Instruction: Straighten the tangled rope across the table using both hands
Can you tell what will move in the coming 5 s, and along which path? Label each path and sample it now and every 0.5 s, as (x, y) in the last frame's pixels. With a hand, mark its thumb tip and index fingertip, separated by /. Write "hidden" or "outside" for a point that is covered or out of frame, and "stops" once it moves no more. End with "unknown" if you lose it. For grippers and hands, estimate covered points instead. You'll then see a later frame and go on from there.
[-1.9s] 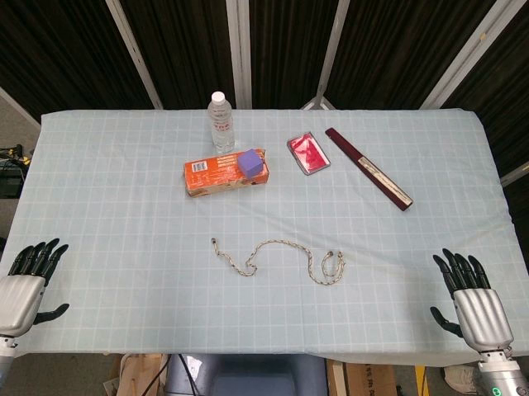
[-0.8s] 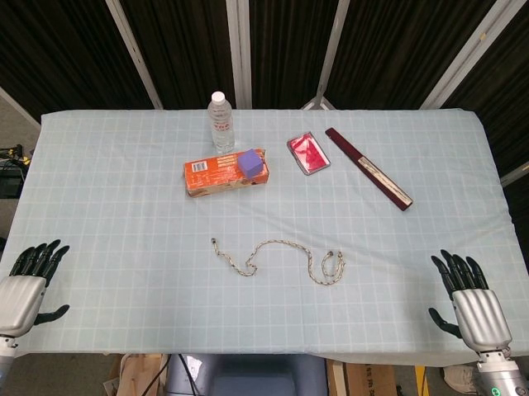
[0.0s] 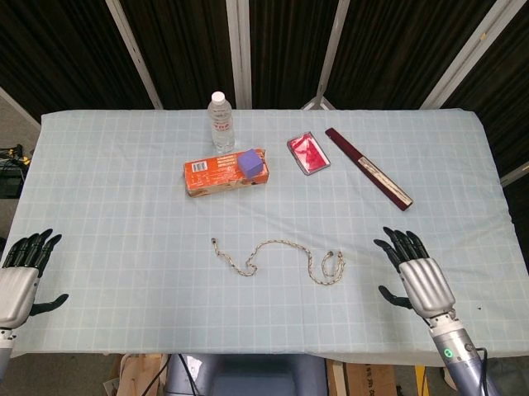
left robot hand: (68, 295)/(61, 235) (69, 291)/(61, 232) (67, 293)/(60, 233) (70, 293)/(63, 233) (71, 294)/(65, 234) (71, 294)/(65, 234) (72, 293)/(65, 233) (72, 293)/(65, 233) (73, 293)/(68, 234) (101, 277)/(106, 232) (158, 253)/(168, 226)
right robot hand: (379, 287)/(374, 241) (327, 263)/(318, 219) (318, 282)/(310, 250) (325, 285)/(321, 263) (328, 281)/(327, 269) (329, 279)/(328, 270) (330, 277)/(329, 271) (331, 278)/(331, 273) (332, 273)/(332, 268) (347, 257)/(347, 252) (351, 256)/(351, 251)

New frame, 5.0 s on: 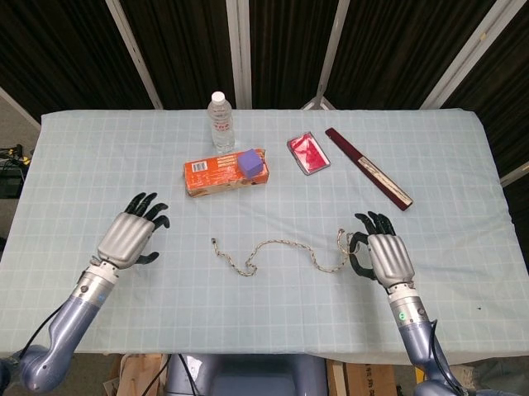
braided beige rope: (292, 254) (293, 253) (296, 253) (298, 253) (298, 253) (298, 253) (298, 253) (299, 250) (296, 247) (286, 245) (279, 248)
left robot hand: (158, 253)/(168, 226) (194, 261)/(204, 241) (217, 262)/(223, 249) (221, 255)/(223, 247) (218, 256)/(220, 251) (221, 255)/(222, 251) (222, 255)/(222, 252) (211, 250)/(211, 246) (188, 242)/(188, 238) (147, 235)/(147, 231) (123, 242)/(124, 238)
right robot hand: (351, 256)/(351, 251) (356, 254)/(356, 249) (362, 253)/(362, 249) (367, 252)/(367, 248) (366, 252)/(366, 248) (367, 252)/(367, 248) (368, 253)/(368, 249) (377, 252)/(377, 247) (389, 252)/(390, 248) (407, 256)/(408, 251) (418, 259)/(418, 255)

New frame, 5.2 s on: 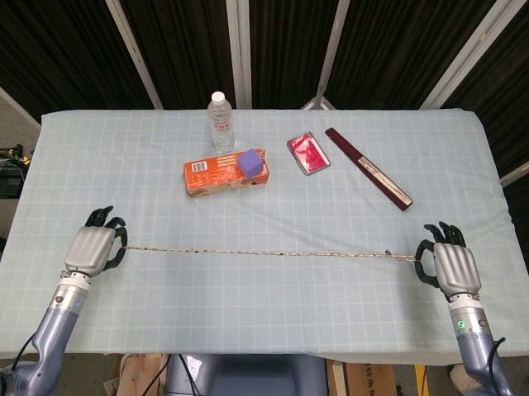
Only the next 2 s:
braided beige rope: (278, 253) (284, 262) (283, 266) (285, 269) (286, 270)
left robot hand: (124, 249)/(125, 245) (135, 262)/(136, 258) (140, 266)/(141, 262) (140, 270)/(142, 259) (141, 274)/(145, 246)
right robot hand: (417, 262)/(417, 258) (420, 265)/(420, 261) (414, 266)/(414, 262) (415, 266)/(414, 258) (419, 266)/(421, 235)

